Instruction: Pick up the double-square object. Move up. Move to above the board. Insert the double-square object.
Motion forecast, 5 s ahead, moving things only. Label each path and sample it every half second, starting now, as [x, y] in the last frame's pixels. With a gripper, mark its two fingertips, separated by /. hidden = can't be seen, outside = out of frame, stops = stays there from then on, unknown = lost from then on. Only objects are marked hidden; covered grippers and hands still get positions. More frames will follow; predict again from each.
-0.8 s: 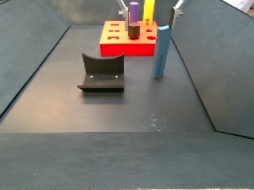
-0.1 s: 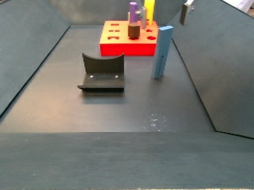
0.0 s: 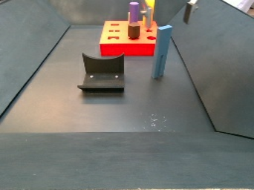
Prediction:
blue double-square peg: [162, 52] [162, 52] [162, 52] [162, 52] [162, 51] [163, 51] [163, 50] [165, 40] [178, 21] [190, 6] hidden
gripper: [151, 27]/[184, 23] [155, 29]/[183, 24] [145, 36]/[172, 30] [154, 43]/[176, 34] [154, 44]/[176, 35] [161, 41]/[171, 37] [160, 41]/[170, 37] [162, 31]/[172, 28] [176, 6]/[186, 2] outside outside

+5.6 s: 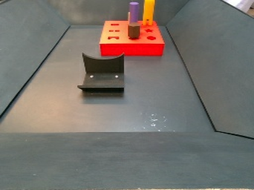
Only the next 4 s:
blue double-square peg: hidden hidden hidden hidden hidden [113, 4] [112, 8] [111, 11] [113, 13]

